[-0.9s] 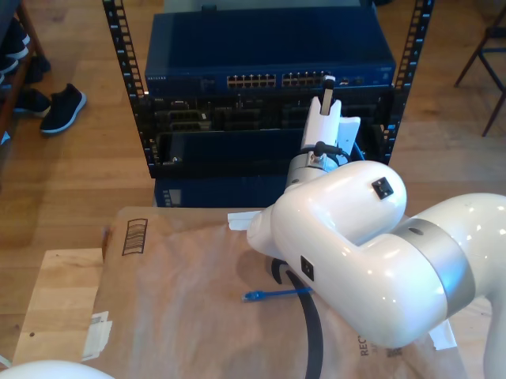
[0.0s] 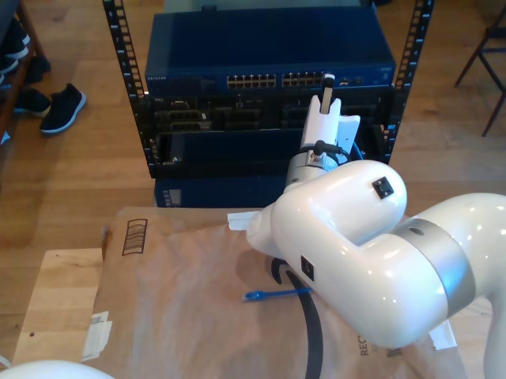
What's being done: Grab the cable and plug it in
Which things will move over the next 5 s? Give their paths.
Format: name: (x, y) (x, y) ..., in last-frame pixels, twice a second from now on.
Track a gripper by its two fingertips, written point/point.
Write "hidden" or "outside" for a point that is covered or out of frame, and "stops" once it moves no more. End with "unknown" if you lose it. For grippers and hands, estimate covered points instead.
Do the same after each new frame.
robot's right gripper: (330, 81)/(329, 86) (329, 81)/(328, 85) (329, 81)/(329, 86) (327, 77)/(326, 81) (328, 78)/(327, 82) (326, 77)/(325, 86) (333, 83)/(332, 92) (333, 84)/(332, 90) (332, 87)/(331, 90) (328, 84)/(328, 87) (334, 84)/(332, 99)

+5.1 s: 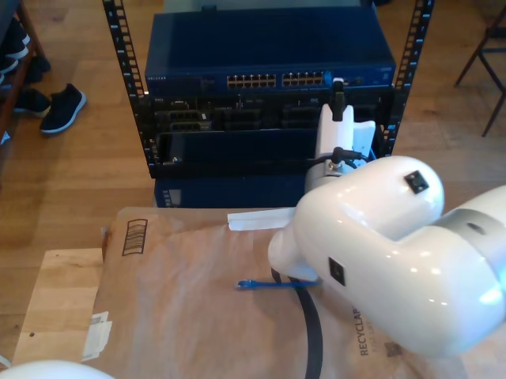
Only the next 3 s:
robot's right gripper: (339, 87)/(338, 104) (334, 108)/(336, 136) (409, 141)/(436, 184) outside outside outside outside

